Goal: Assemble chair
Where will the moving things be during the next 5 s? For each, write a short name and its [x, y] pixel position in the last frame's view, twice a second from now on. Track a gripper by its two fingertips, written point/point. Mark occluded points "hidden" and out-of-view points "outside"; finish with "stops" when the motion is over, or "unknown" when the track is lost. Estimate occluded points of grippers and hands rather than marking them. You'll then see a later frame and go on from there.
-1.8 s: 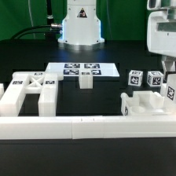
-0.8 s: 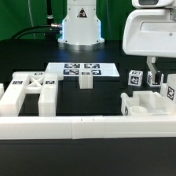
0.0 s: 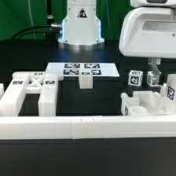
white chair seat: [151, 107] [152, 107] [150, 107] [147, 106] [145, 106] [145, 106] [145, 106] [145, 106] [142, 105] [140, 104] [139, 105]
white chair leg: [174, 95] [174, 95] [172, 94] [168, 94] [167, 94] [167, 94] [167, 94] [167, 94] [165, 94] [163, 94] [159, 93]
gripper: [163, 84]/outside [168, 84]/outside [166, 83]/outside [162, 82]/[173, 86] [153, 81]/outside [150, 81]/outside [150, 83]/outside [149, 85]/outside [153, 86]/[174, 86] [156, 85]/[173, 86] [151, 85]/[167, 87]

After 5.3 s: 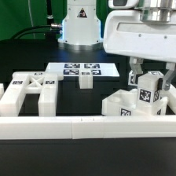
gripper: [142, 84]/[162, 88] [127, 58]/[166, 61] [118, 56]/[156, 59] [96, 54]/[132, 56] [76, 61]/[110, 64] [69, 69]/[100, 71] [74, 69]/[104, 70] [69, 76]/[98, 76] [72, 77]/[99, 74] [74, 81]/[102, 79] [73, 79]/[100, 78]

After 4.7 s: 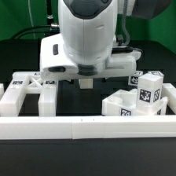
white chair leg: [86, 78] [86, 78] [85, 78] [87, 75] [92, 70] [96, 66] [101, 64] [102, 71] [108, 75] [115, 77] [116, 77]
gripper: [74, 82]/[101, 80] [72, 81]/[99, 80] [77, 81]/[92, 81] [78, 71]/[91, 70] [80, 68]/[93, 68] [91, 58]/[106, 58] [94, 58]/[110, 57] [93, 58]/[109, 58] [100, 58]/[116, 59] [106, 59]/[122, 60] [109, 59]/[125, 60]

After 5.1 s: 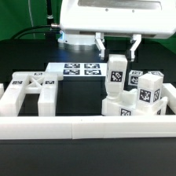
white chair leg: [116, 76] [119, 77] [119, 75] [117, 78] [117, 79] [117, 80] [116, 81] [115, 83] stops
gripper: [109, 59]/[125, 60] [111, 59]/[127, 60] [112, 57]/[128, 58] [110, 61]/[126, 61] [110, 62]/[126, 63] [110, 66]/[126, 67] [102, 65]/[135, 67] [85, 49]/[123, 51] [92, 56]/[130, 56] [96, 68]/[132, 67] [103, 70]/[123, 69]

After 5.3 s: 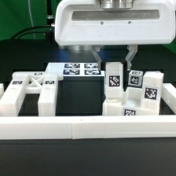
white chair seat: [131, 103] [135, 104] [140, 105] [144, 105] [145, 105] [145, 105] [145, 105] [145, 105] [145, 106] [147, 106] [150, 106]
white chair leg: [152, 92] [154, 93] [160, 94] [165, 94] [166, 94] [167, 93] [167, 93] [167, 93] [166, 94] [169, 94] [173, 93]
white chair leg: [114, 83] [116, 83] [121, 84] [125, 86] [126, 86] [127, 86] [127, 86] [127, 86] [125, 87] [126, 88] [131, 89]
gripper: [105, 70]/[121, 69] [106, 70]/[121, 70] [115, 70]/[127, 72] [122, 72]/[130, 74] [118, 71]/[142, 75] [113, 72]/[146, 73] [107, 75]/[144, 73] [111, 76]/[136, 74] [116, 75]/[132, 75] [119, 75]/[133, 76] [130, 77]/[140, 79]

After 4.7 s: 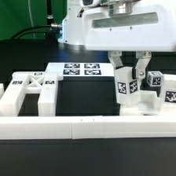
white chair leg: [171, 94] [174, 92] stops
white chair leg: [128, 88] [133, 89] [136, 90] stops
gripper: [124, 76]/[136, 78] [131, 77]/[140, 79] [125, 75]/[154, 78] [120, 77]/[158, 77] [116, 80]/[153, 78] [123, 80]/[144, 78] [129, 79]/[146, 79] [134, 79]/[147, 80] [134, 78]/[146, 80] [126, 78]/[159, 79] [122, 79]/[160, 80]

